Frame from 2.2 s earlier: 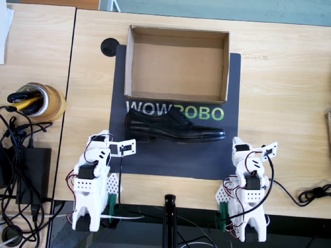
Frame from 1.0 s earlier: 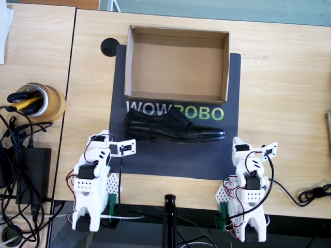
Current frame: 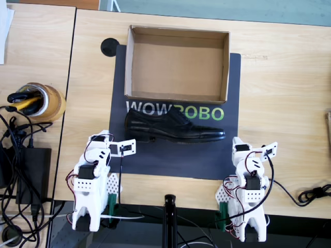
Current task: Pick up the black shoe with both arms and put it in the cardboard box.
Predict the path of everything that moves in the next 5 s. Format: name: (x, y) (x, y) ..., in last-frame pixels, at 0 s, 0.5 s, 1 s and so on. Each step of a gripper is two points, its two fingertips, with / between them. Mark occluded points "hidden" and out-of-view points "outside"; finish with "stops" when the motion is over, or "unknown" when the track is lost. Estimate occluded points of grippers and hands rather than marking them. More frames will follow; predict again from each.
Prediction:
robot's left gripper: (110, 128)/(110, 128) (110, 128)/(110, 128) (110, 128)/(110, 128) (110, 127)/(110, 127) (108, 125)/(108, 125) (104, 122)/(104, 122) (115, 125)/(115, 125) (132, 131)/(132, 131) (138, 140)/(132, 159) (136, 147)/(126, 177) (135, 144)/(124, 188)
robot's right gripper: (237, 140)/(237, 140) (237, 140)/(237, 140) (240, 140)/(240, 140) (245, 137)/(245, 137) (249, 137)/(249, 137) (243, 137)/(243, 137) (233, 140)/(233, 140) (227, 145)/(226, 144) (227, 146)/(221, 136) (227, 147)/(220, 135) (227, 148)/(218, 134)

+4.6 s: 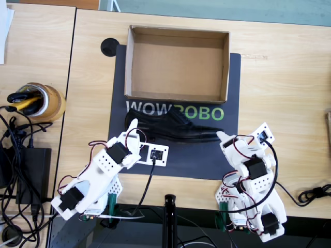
black leather shoe: (173, 127) (173, 127) (173, 127) (173, 126) (173, 126) (174, 126) (173, 124) (173, 119) (175, 100) (176, 80) (176, 69)
robot's left gripper: (135, 147)/(126, 177) (136, 144)/(124, 189) (141, 142)/(129, 187) (140, 137)/(130, 181) (142, 132)/(133, 173) (144, 133)/(138, 154) (144, 133)/(137, 155) (143, 128)/(137, 150) (143, 105)/(138, 126) (145, 78)/(142, 99) (145, 70)/(143, 91)
robot's right gripper: (227, 147)/(220, 135) (227, 148)/(218, 134) (224, 147)/(213, 127) (219, 144)/(206, 124) (214, 141)/(203, 124) (213, 141)/(206, 131) (213, 143)/(207, 134) (213, 136)/(207, 126) (218, 119)/(213, 109) (219, 96)/(215, 86) (214, 88)/(210, 78)

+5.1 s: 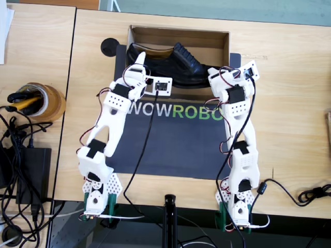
robot's left gripper: (145, 69)/(143, 90) (148, 67)/(145, 87) (146, 74)/(143, 95) (143, 77)/(139, 106) (142, 75)/(138, 107) (137, 77)/(137, 80) (107, 93)/(107, 93) (93, 128)/(93, 128) (93, 145)/(93, 145) (90, 133)/(90, 133) (101, 125)/(101, 125)
robot's right gripper: (215, 87)/(211, 77) (217, 85)/(213, 75) (215, 89)/(211, 79) (215, 90)/(207, 70) (214, 90)/(205, 67) (221, 90)/(221, 89) (243, 100)/(243, 100) (258, 128)/(258, 128) (273, 162)/(273, 162) (273, 158)/(273, 158) (263, 138)/(263, 138)

